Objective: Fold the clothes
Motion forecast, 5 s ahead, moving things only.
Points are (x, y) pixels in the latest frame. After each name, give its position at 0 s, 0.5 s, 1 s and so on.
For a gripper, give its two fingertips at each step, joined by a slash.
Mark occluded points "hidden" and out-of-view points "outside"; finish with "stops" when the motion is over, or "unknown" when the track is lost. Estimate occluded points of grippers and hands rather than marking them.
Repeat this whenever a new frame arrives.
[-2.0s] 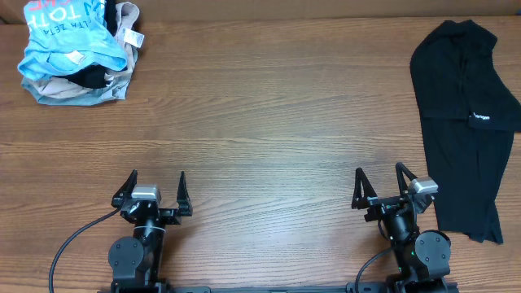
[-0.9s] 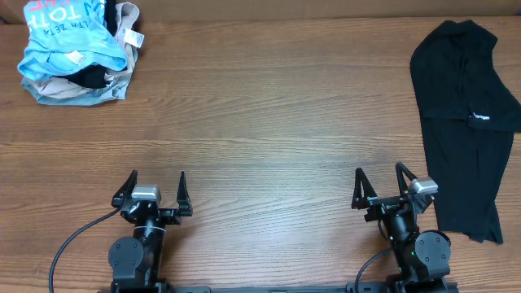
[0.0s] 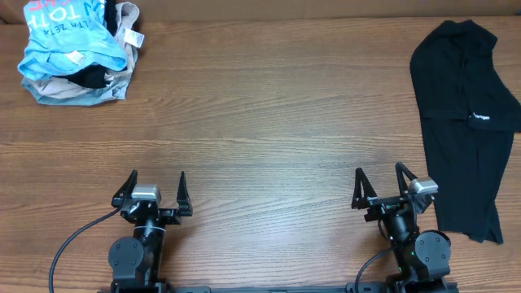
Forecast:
robot's left gripper: (137, 172)/(181, 173) (137, 172)/(181, 173) (137, 172)/(181, 172) (127, 169)/(173, 167) (114, 163)/(165, 161) (109, 125)/(161, 125) (124, 119)/(170, 119) (137, 121)/(179, 121) (138, 119)/(181, 117) stops
robot's right gripper: (359, 170)/(397, 165) (359, 169)/(398, 165) (359, 169)/(398, 165) (361, 167)/(400, 162) (371, 165)/(418, 154) (369, 123)/(418, 114) (343, 94)/(387, 89) (392, 68)/(420, 78) (418, 90)/(438, 103) (417, 106)/(430, 115) (424, 111)/(428, 114)

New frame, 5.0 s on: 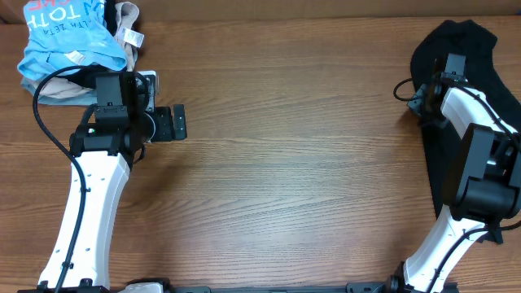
black t-shirt: (466, 126) (466, 126) (461, 129) (356, 153) (314, 163) stops
robot's left gripper: (141, 120)/(182, 117) (140, 113)/(181, 110) (121, 91)/(166, 87) (80, 103)/(125, 91) (86, 107)/(130, 96) (156, 110)/(194, 109) (178, 118)/(213, 120) stops
robot's right gripper: (424, 111)/(428, 114) (425, 114)/(425, 114) (381, 78)/(381, 78) (219, 145)/(225, 143) (250, 132)/(274, 130) (335, 108)/(357, 118) (332, 128)/(349, 137) (338, 134)/(352, 143) (344, 138)/(347, 140) (345, 139)/(345, 139) (337, 130)/(353, 141)

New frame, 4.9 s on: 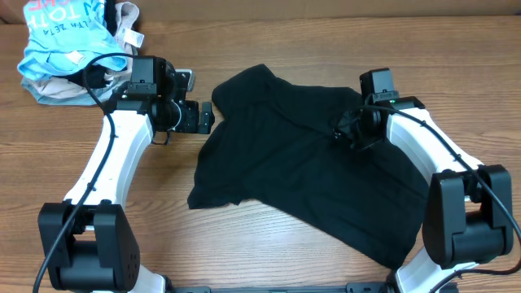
black t-shirt: (314, 163) (314, 163) (314, 163) (314, 163) (314, 163) (317, 151) stops
robot's left gripper: (177, 118)/(212, 119) (176, 118)/(211, 119) (175, 117)/(211, 119) (171, 117)/(208, 119) (169, 116)/(206, 118) (169, 113)/(206, 115) (169, 110)/(206, 112) stops
robot's right gripper: (336, 128)/(352, 138) (340, 137)/(349, 144) (338, 133)/(350, 142) (341, 138)/(346, 142) (341, 133)/(341, 133) (353, 37)/(353, 37) (329, 44)/(354, 57) (353, 45)/(391, 63) (436, 129)/(472, 163) (429, 170)/(456, 204) (437, 180)/(457, 212)

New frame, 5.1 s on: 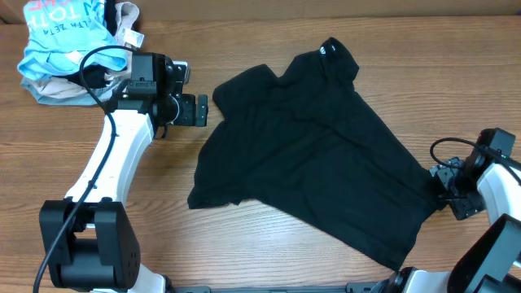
black t-shirt: (314, 151) (314, 151) (314, 151) (326, 150) (332, 150) (332, 150) (322, 147) (270, 136) (249, 131) stops
robot's left gripper: (169, 107)/(206, 109) (169, 108)/(206, 110) (169, 108)/(206, 109) (169, 100)/(206, 102) (172, 83)/(209, 86) (240, 93)/(270, 107) (240, 103)/(269, 120) (167, 114)/(201, 114) (149, 106)/(187, 105) (156, 93)/(200, 90) (149, 141)/(200, 136)
robot's right gripper: (438, 179)/(456, 209) (436, 188)/(448, 208) (443, 194)/(443, 194) (484, 128)/(484, 128) (464, 122)/(478, 141) (437, 115)/(460, 146) (409, 112)/(436, 138) (389, 108)/(417, 132) (405, 80)/(435, 105) (434, 113)/(476, 139) (421, 146)/(462, 173)

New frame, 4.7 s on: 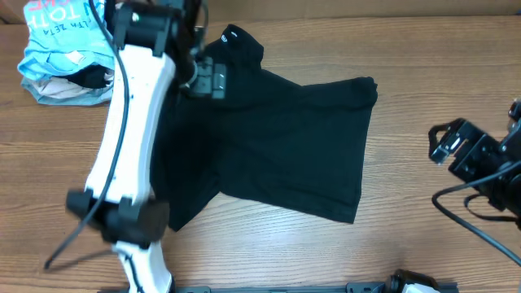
black t-shirt: (248, 131) (248, 131) (248, 131) (248, 131) (248, 131) (248, 131) (251, 130) (253, 128) (255, 128) (255, 128) (255, 122)
robot's left gripper: (171, 95)/(218, 95) (151, 168)/(198, 158) (158, 217)/(194, 200) (163, 226)/(190, 208) (167, 230)/(193, 213) (184, 216)/(188, 213) (181, 202)/(181, 202) (172, 161)/(172, 161) stops
robot's right gripper: (431, 134)/(474, 161) (409, 154)/(448, 181) (391, 155)/(427, 178) (380, 155)/(414, 178) (379, 154)/(413, 176) (379, 157)/(413, 178) (351, 177)/(387, 193) (334, 204)/(361, 219) (337, 208)/(357, 219) (338, 206)/(358, 217) (345, 216)/(345, 216)

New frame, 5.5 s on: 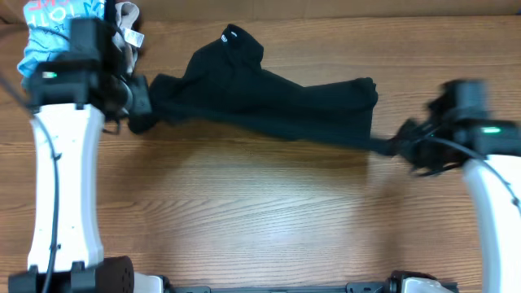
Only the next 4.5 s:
black t-shirt: (254, 94) (248, 99) (265, 80) (282, 61) (295, 13) (286, 43) (284, 67) (291, 81) (298, 95) (303, 103)
robot's left gripper: (133, 100)/(133, 100) (55, 44)/(55, 44) outside outside outside (150, 54)/(150, 54) (171, 64)/(171, 64) (176, 110)/(176, 110) (181, 116)/(181, 116) (207, 102)/(207, 102)
robot's right gripper: (399, 145)/(399, 145) (498, 109)/(498, 109) outside (505, 13)/(505, 13) outside (406, 50)/(406, 50) (420, 84)/(420, 84) (425, 131)/(425, 132) (416, 178)/(416, 178) (423, 160)/(423, 160)

